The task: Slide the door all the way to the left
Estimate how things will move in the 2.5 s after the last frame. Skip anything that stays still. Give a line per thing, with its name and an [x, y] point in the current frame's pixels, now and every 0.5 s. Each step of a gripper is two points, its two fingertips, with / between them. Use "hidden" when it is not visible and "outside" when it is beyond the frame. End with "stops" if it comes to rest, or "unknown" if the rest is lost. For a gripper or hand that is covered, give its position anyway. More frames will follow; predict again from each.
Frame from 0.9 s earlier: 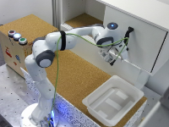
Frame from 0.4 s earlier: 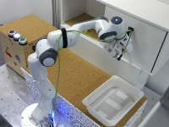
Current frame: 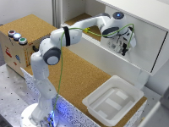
white sliding cabinet door: [131, 39] [131, 39] [131, 39] [130, 38] [129, 38] [125, 36]
gripper: [129, 46]/[121, 41] [130, 46]/[122, 40] [130, 46]/[121, 41] [127, 44]/[123, 42] [125, 43]/[122, 42] [121, 41]/[118, 39]

